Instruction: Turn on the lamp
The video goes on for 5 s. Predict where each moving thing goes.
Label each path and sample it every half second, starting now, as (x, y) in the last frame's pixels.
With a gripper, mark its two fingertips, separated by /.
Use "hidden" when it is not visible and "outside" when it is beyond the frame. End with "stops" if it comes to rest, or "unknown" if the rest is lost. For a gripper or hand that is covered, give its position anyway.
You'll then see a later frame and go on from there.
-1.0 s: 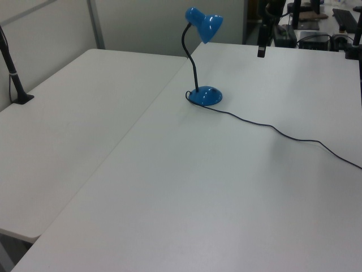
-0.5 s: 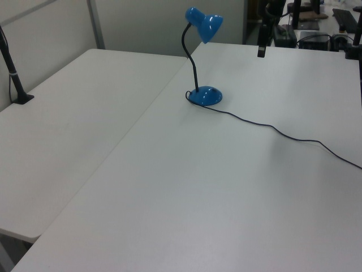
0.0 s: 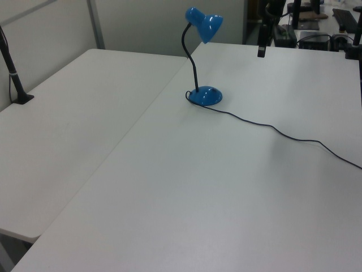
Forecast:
gripper: (266, 46)/(261, 57) (266, 44)/(265, 55) (259, 45)/(260, 57) (247, 66)/(246, 70) (229, 75)/(229, 75) (220, 83)/(220, 83) (215, 83)/(215, 83) (212, 85)/(212, 85) (210, 85)/(210, 85) (210, 84)/(210, 84) (213, 86)/(213, 86)

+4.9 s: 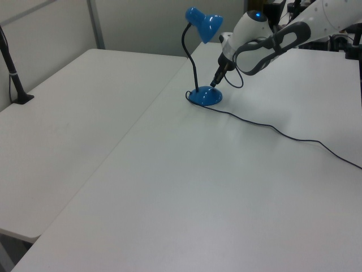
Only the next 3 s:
gripper: (213, 85)/(213, 85) (213, 88)/(213, 88) (213, 88)/(213, 88) (213, 89)/(213, 89) (212, 89)/(212, 89) (225, 92)/(225, 93) (259, 71)/(258, 76)

